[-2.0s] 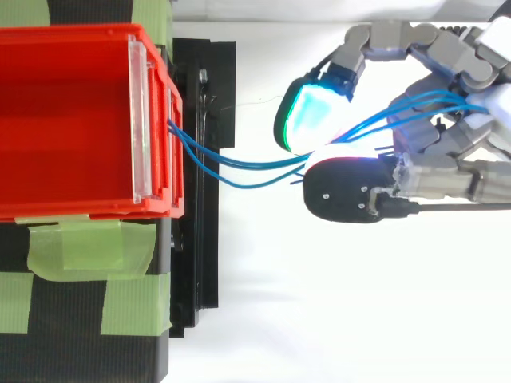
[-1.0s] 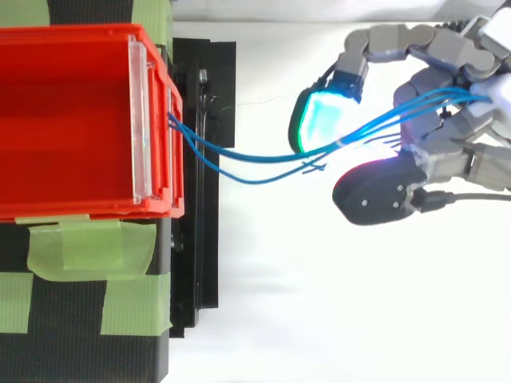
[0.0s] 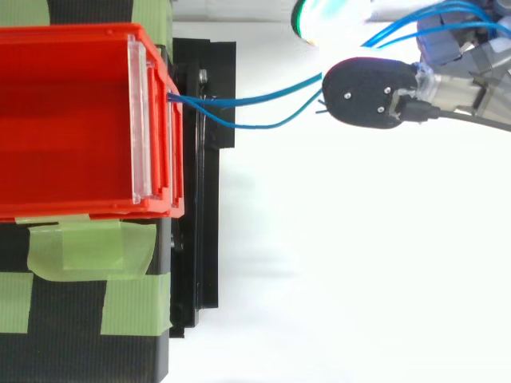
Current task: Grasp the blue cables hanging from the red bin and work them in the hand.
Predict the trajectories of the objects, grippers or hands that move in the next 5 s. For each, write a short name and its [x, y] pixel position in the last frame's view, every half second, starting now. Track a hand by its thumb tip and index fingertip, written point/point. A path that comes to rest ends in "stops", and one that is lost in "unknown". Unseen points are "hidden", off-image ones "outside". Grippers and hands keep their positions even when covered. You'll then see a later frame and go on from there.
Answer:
blue cable bundle: [335, 69] [335, 80] [335, 91] [336, 101] [336, 110] [337, 117] [335, 117] [334, 117] [333, 111] [332, 96] [331, 107]
robot hand: [323, 72]/[313, 44] [322, 87]/[315, 62] [322, 102]/[318, 80] [321, 118]/[318, 88] [320, 136]/[316, 89] [318, 150]/[314, 92] [317, 150]/[313, 103] [316, 150]/[311, 115] [317, 138]/[315, 108] [315, 112]/[321, 97] [310, 128]/[319, 107]

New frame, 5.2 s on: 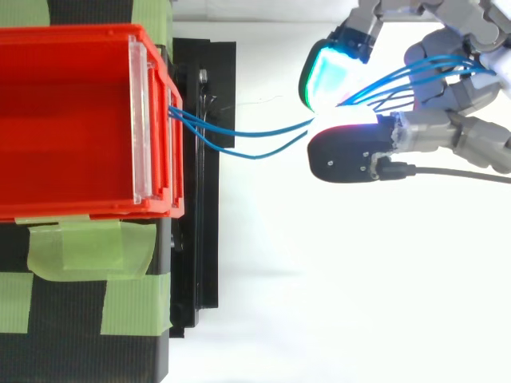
blue cable bundle: [331, 112] [332, 114] [338, 112] [342, 118] [350, 122] [351, 127] [346, 133] [338, 153] [335, 160] [334, 169] [331, 174]
robot hand: [308, 136]/[319, 112] [310, 140]/[321, 117] [323, 135]/[327, 117] [335, 138]/[331, 123] [343, 137]/[336, 126] [353, 148]/[327, 109] [342, 149]/[326, 117] [321, 175]/[318, 142] [312, 186]/[314, 154] [310, 199]/[312, 166] [304, 206]/[305, 168]

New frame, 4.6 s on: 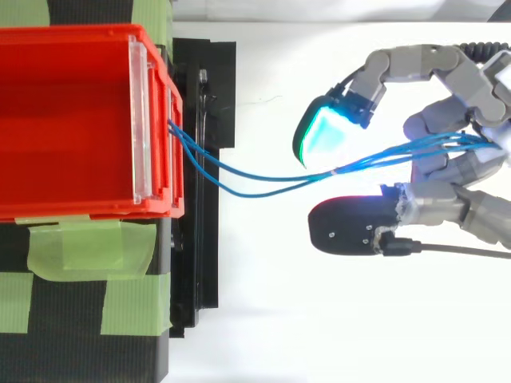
blue cable bundle: [334, 172] [330, 174] [331, 163] [332, 164] [331, 153] [331, 150] [330, 160] [330, 165] [329, 160] [327, 150] [326, 141]
robot hand: [310, 202]/[312, 169] [302, 207]/[304, 168] [307, 197]/[305, 153] [309, 202]/[305, 156] [305, 177]/[298, 137] [304, 175]/[288, 102] [305, 191]/[306, 158] [307, 204]/[308, 165] [304, 189]/[311, 169] [305, 174]/[310, 161] [305, 159]/[309, 153]

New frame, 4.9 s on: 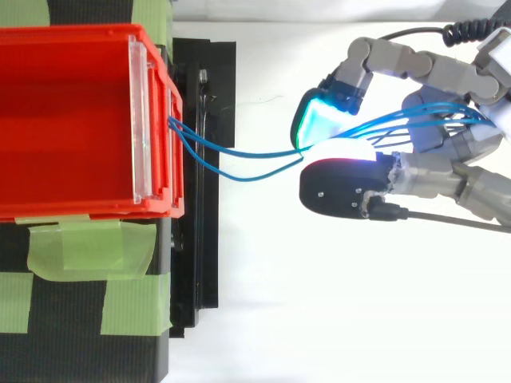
blue cable bundle: [326, 143] [326, 134] [326, 124] [326, 111] [326, 103] [326, 124] [326, 123] [326, 116] [326, 109] [326, 103] [322, 106]
robot hand: [305, 162]/[310, 155] [303, 149]/[308, 146] [302, 136]/[307, 136] [306, 121]/[303, 124] [307, 111]/[300, 117] [303, 141]/[299, 126] [303, 137]/[301, 130] [303, 127]/[301, 124] [304, 118]/[301, 117] [305, 109]/[300, 110] [297, 115]/[294, 113]

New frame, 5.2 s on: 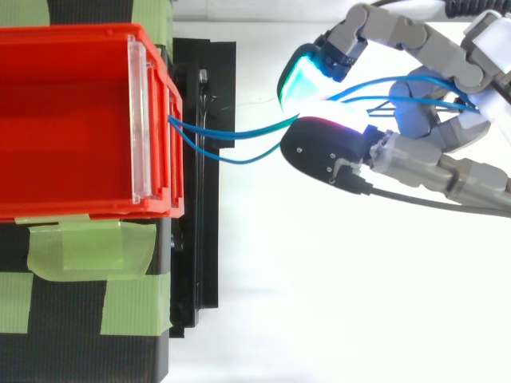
blue cable bundle: [319, 109] [317, 112] [319, 103] [318, 118] [316, 134] [315, 132] [315, 148] stops
robot hand: [293, 119]/[291, 115] [291, 126]/[284, 118] [302, 102]/[266, 100] [295, 130]/[267, 100] [288, 157]/[267, 101] [287, 155]/[267, 107] [287, 180]/[280, 128] [287, 174]/[289, 139] [285, 168]/[296, 147] [282, 164]/[297, 146] [282, 165]/[297, 147]

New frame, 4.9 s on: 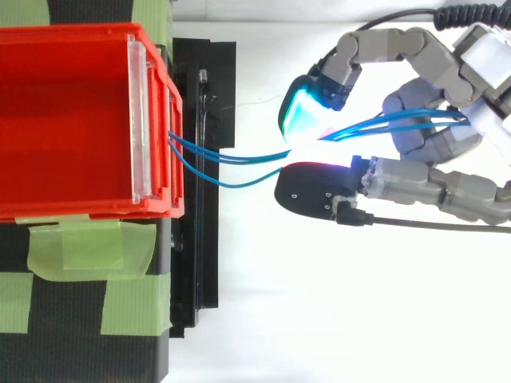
blue cable bundle: [315, 143] [315, 141] [316, 126] [314, 143] [313, 157] [313, 165] [313, 166] [313, 160] [313, 152] [313, 156] [313, 163]
robot hand: [282, 164]/[297, 146] [284, 160]/[293, 141] [293, 138]/[275, 108] [284, 172]/[266, 100] [285, 195]/[278, 132] [287, 212]/[304, 174] [291, 220]/[292, 163] [289, 201]/[284, 149] [286, 176]/[280, 139] [285, 183]/[275, 134] [286, 194]/[274, 141]

